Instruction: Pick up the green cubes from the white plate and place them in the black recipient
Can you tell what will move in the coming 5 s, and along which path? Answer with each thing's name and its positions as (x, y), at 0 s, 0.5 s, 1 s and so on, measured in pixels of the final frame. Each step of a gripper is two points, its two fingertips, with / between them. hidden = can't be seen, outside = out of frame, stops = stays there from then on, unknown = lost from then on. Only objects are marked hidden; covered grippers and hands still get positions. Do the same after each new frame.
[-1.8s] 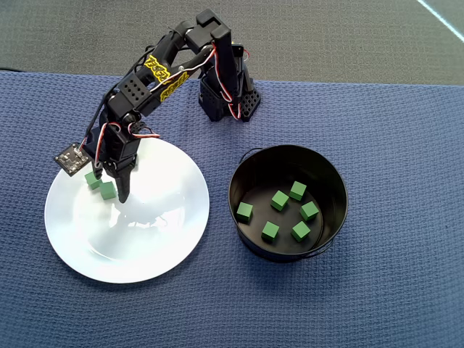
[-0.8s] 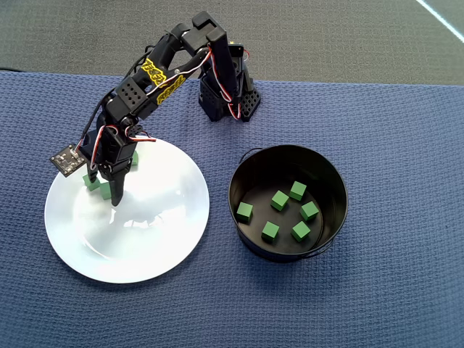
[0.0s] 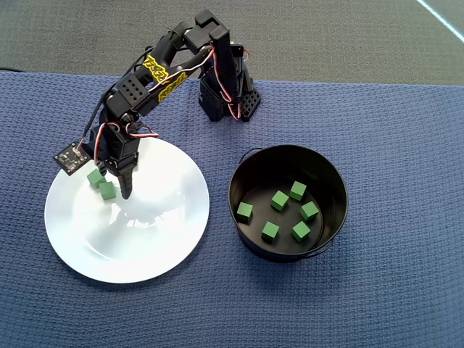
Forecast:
green cube: (108, 190) (108, 190) (108, 190) (108, 190) (109, 189) (115, 186) (145, 178) (225, 181) (279, 195) (292, 204) (292, 204)
gripper: (107, 177)/(122, 192) (110, 178)/(124, 193) (108, 182)/(121, 197) (105, 186)/(118, 201) (103, 187)/(115, 201) (101, 188)/(103, 190) (130, 174)/(131, 176) (210, 171)/(211, 173) (283, 196)/(287, 199) (246, 184)/(263, 200) (126, 180)/(131, 200)

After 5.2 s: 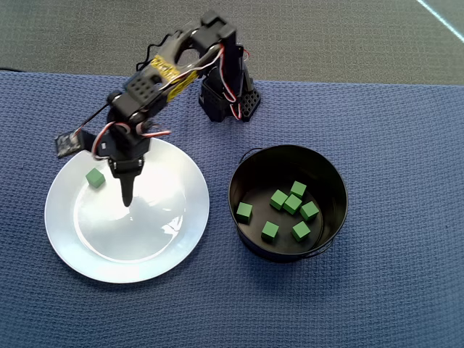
green cube: (95, 178) (95, 178) (95, 178) (94, 182) (94, 183) (94, 183) (97, 180) (104, 173) (112, 167) (173, 187) (258, 209)
gripper: (120, 180)/(125, 200) (98, 167)/(113, 183) (94, 170)/(114, 182) (95, 176)/(115, 187) (92, 169)/(112, 180) (83, 170)/(103, 181) (77, 177)/(96, 187) (77, 179)/(79, 181) (103, 167)/(106, 168) (180, 192)/(183, 194) (273, 205)/(275, 207)

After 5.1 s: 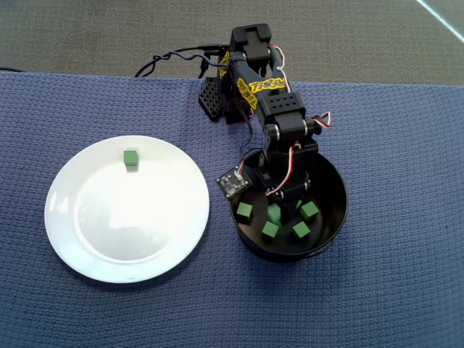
green cube: (276, 214) (293, 236) stops
gripper: (275, 209)/(277, 213) (242, 200)/(249, 211) (121, 187)/(121, 188) (154, 173)/(154, 173) (153, 160)/(153, 160) (147, 165)/(149, 165) (135, 154)/(157, 157) (118, 155)/(146, 160) (110, 157)/(138, 162) (114, 157)/(140, 162) (113, 160)/(134, 164)

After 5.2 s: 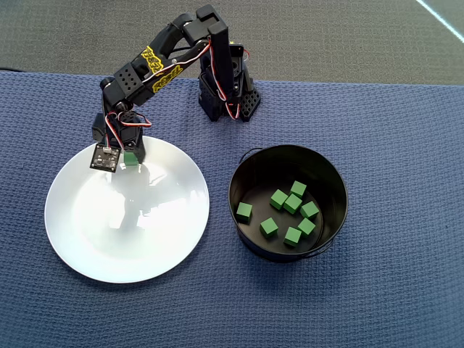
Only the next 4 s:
green cube: (130, 158) (141, 162) (151, 166) (161, 170) (218, 191) (276, 212) (287, 216) stops
gripper: (113, 161)/(129, 164) (114, 161)/(117, 162) (125, 151)/(128, 151) (152, 169)/(155, 170) (257, 186)/(258, 188) (293, 200)/(295, 206) (251, 170)/(252, 176) (213, 149)/(213, 149) (215, 148)/(215, 148)

